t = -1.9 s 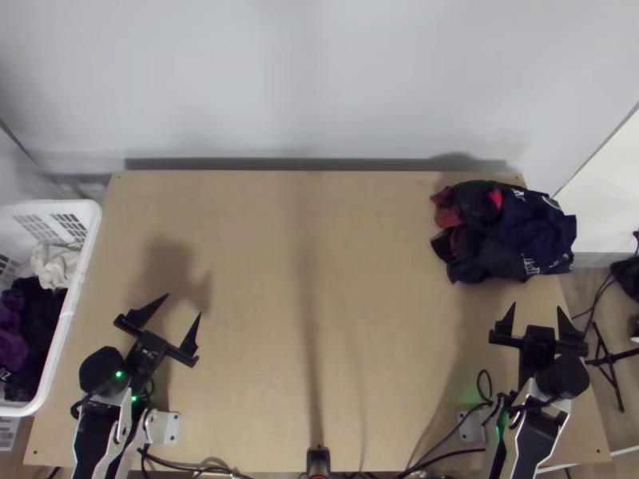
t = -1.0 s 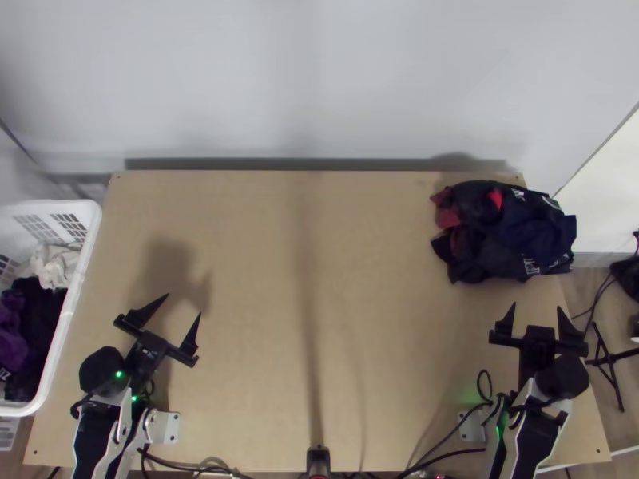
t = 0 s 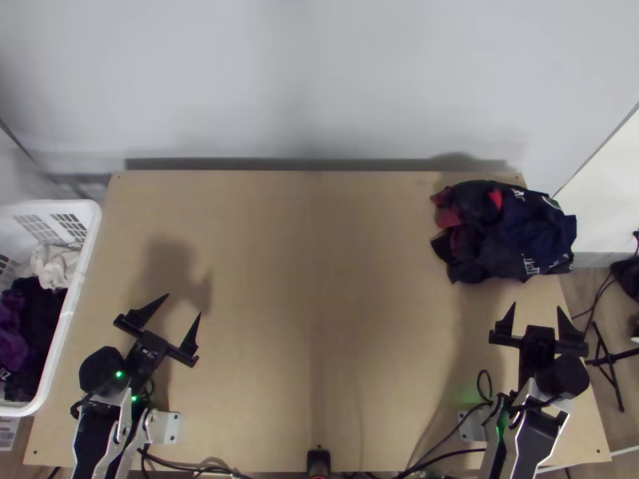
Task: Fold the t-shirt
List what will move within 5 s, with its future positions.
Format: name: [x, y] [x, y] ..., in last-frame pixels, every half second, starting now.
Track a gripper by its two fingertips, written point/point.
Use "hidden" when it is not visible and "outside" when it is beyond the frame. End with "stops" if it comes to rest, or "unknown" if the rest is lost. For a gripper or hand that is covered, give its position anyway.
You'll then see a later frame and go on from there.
robot's left gripper: [174, 298]/[206, 319] [174, 298]/[206, 319] [174, 298]/[206, 319] [175, 298]/[207, 319] [175, 298]/[207, 319] [175, 298]/[207, 319] [177, 299]/[208, 320] [188, 302]/[217, 327] [169, 290]/[203, 310] [69, 275]/[114, 274] outside/[32, 286]
robot's right gripper: [511, 302]/[557, 306] [511, 302]/[557, 306] [511, 302]/[557, 306] [511, 302]/[557, 306] [511, 302]/[556, 306] [510, 302]/[556, 306] [501, 301]/[546, 302] [490, 300]/[534, 298] [504, 296]/[550, 298] [526, 256]/[576, 260] [530, 219]/[580, 225]

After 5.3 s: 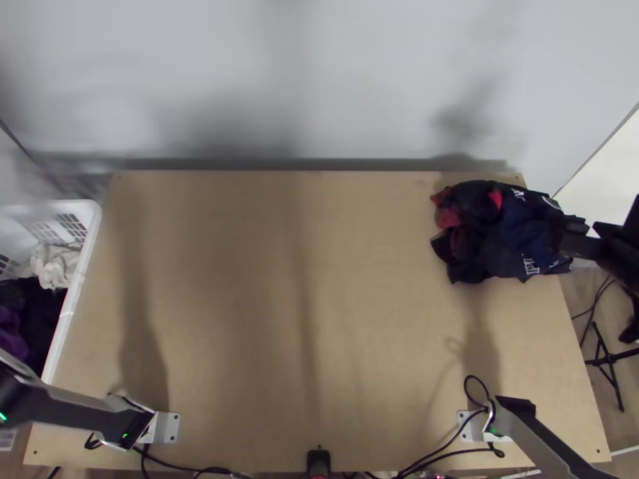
dark navy long-sleeved t-shirt: [35, 317] [35, 317] [35, 317] [35, 317] [33, 306] [32, 291] [35, 268] [97, 249] [180, 258] [206, 271] [197, 286]
robot's left gripper: outside/[19, 293] [12, 321]/[36, 322] [36, 330]/[54, 332] [54, 331]/[58, 332] [49, 321]/[49, 321] outside [8, 185]/[8, 185] [130, 158]/[130, 158] [304, 192]/[304, 192] [397, 198]/[411, 230] [324, 173]/[343, 209]
robot's right gripper: [541, 214]/[592, 224] [555, 216]/[606, 229] [568, 217]/[621, 232] [577, 215]/[632, 232] [580, 208]/[634, 225] [569, 209]/[622, 225] [521, 236]/[571, 242] [509, 260]/[558, 264] [516, 271]/[565, 278] [537, 284]/[588, 293] [515, 289]/[564, 295]

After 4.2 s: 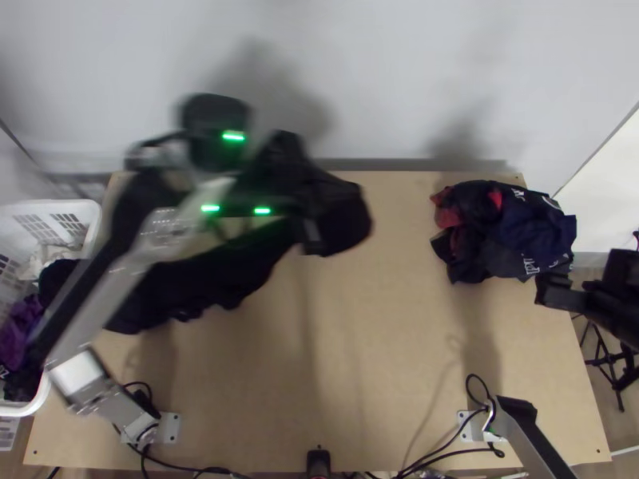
dark navy long-sleeved t-shirt: [212, 262] [203, 277] [193, 292] [190, 297] stops
robot's left gripper: [361, 193]/[361, 193] [396, 196]/[413, 234] [235, 175]/[255, 208] [115, 244]/[136, 270] [98, 290]/[115, 309] [91, 289]/[114, 311] [96, 294]/[121, 316] [107, 299]/[129, 321] [114, 300]/[136, 323] stops
robot's right gripper: [530, 274]/[580, 283] [535, 286]/[586, 296] [489, 293]/[534, 292] [390, 300]/[423, 276] [285, 312]/[309, 281] [239, 319]/[260, 288] [228, 317]/[246, 292] [237, 292]/[238, 291] [244, 292]/[256, 275] [236, 316]/[254, 289] [245, 305]/[249, 298]

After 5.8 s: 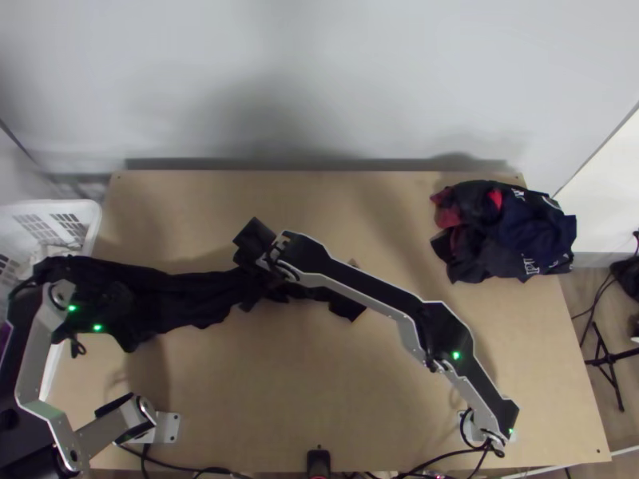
dark navy long-sleeved t-shirt: [192, 296] [195, 296] [197, 293] [205, 285] [217, 275] [238, 282] [251, 285] stops
robot's left gripper: [138, 311]/[156, 334] [162, 311]/[173, 329] [170, 322]/[170, 322] [155, 289]/[155, 289] [141, 251]/[141, 251] [96, 249]/[96, 249] [165, 230]/[165, 230] [195, 226]/[196, 227] [205, 232]/[226, 258] [258, 331]/[265, 368] [270, 343]/[273, 366]
robot's right gripper: [251, 283]/[251, 283] [250, 283]/[250, 283] [254, 283]/[255, 282] [297, 260]/[298, 260] [350, 249]/[350, 248] [449, 217]/[450, 217] [381, 205]/[382, 205] [335, 217]/[335, 217] [327, 226]/[327, 226] [327, 231]/[327, 230] [331, 227]/[331, 227]

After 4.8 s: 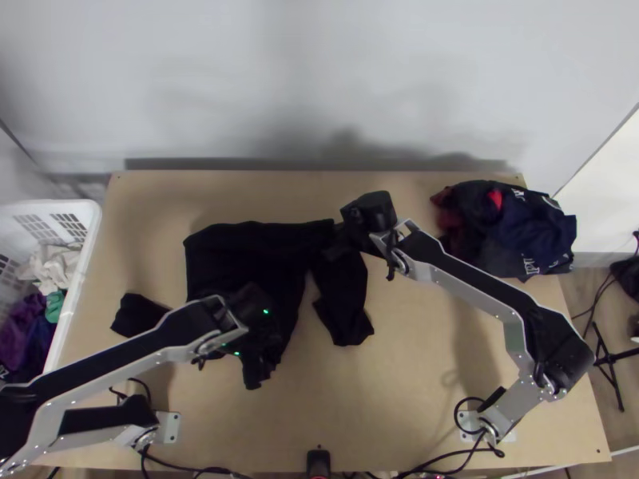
dark navy long-sleeved t-shirt: [252, 285] [259, 285] [267, 285] [287, 285] [285, 296] [276, 295] [269, 288] stops
robot's left gripper: [265, 336]/[271, 372] [266, 346]/[266, 348] [193, 283]/[193, 283] [101, 291]/[101, 291] [130, 301]/[130, 301] [166, 271]/[166, 271] [150, 249]/[178, 263] [172, 294]/[193, 318] [174, 297]/[194, 319] [196, 290]/[210, 303] [202, 282]/[202, 282]
robot's right gripper: [329, 228]/[330, 227] [334, 231]/[334, 231] [371, 213]/[372, 213] [458, 200]/[459, 200] [448, 226]/[448, 225] [396, 210]/[397, 210] [368, 216]/[368, 216] [364, 221]/[364, 220] [366, 220]/[366, 220] [366, 223]/[367, 222] [370, 224]/[371, 223]

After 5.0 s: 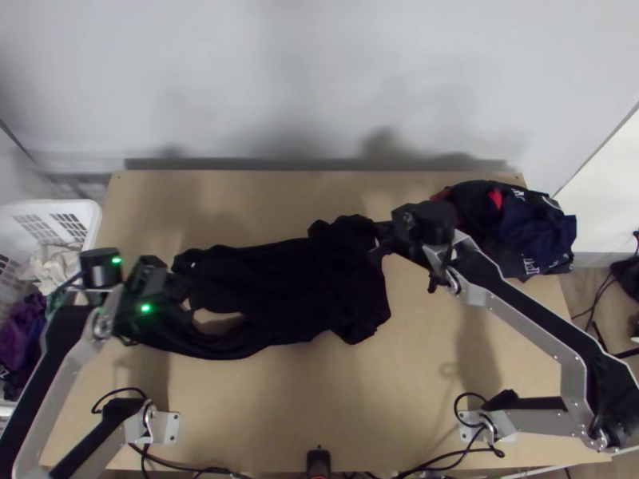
dark navy long-sleeved t-shirt: [270, 288] [272, 292] [274, 294] [276, 284] [277, 280] [275, 283] [276, 297] [277, 317] stops
robot's left gripper: [202, 282]/[202, 282] [99, 232]/[99, 232] [124, 315]/[124, 315] [150, 242]/[150, 242] [170, 208]/[170, 208] [100, 218]/[100, 218] [161, 347]/[161, 347] [140, 320]/[169, 357] [185, 298]/[204, 331] [224, 294]/[231, 322] [224, 298]/[228, 327]
robot's right gripper: [370, 224]/[371, 223] [448, 184]/[449, 184] [458, 229]/[458, 229] [442, 203]/[442, 203] [414, 184]/[415, 184] [494, 176]/[495, 176] [431, 300]/[431, 300] [425, 302]/[426, 301] [429, 290]/[429, 289] stops

